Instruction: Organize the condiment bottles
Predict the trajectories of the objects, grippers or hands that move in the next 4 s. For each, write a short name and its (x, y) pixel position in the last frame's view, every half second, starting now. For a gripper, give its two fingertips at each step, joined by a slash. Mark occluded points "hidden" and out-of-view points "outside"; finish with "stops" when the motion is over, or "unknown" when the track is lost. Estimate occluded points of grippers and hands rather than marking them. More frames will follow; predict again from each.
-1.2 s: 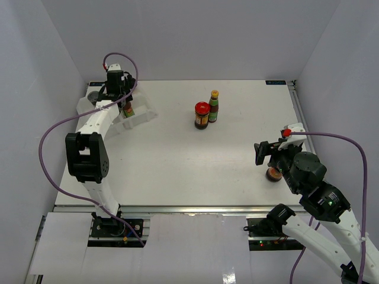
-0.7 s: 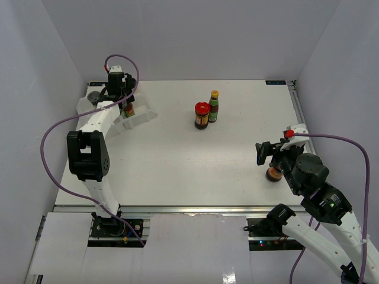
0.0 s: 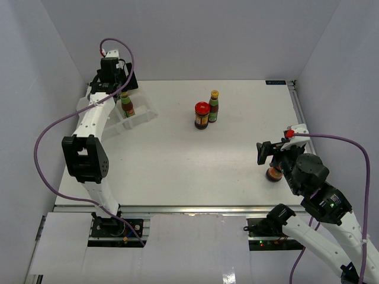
yellow-capped sauce bottle: (214, 107) (214, 107) (214, 107) (214, 107) (214, 107) (214, 107) (214, 105) (207, 100) (195, 93)
robot's left gripper: (115, 86)/(134, 83) (168, 75)/(185, 78) (203, 93)/(216, 100) (205, 93)/(218, 101) (209, 91)/(220, 99) (213, 94)/(219, 99) (214, 93)/(220, 98) (207, 89)/(213, 93) (189, 79)/(196, 82)

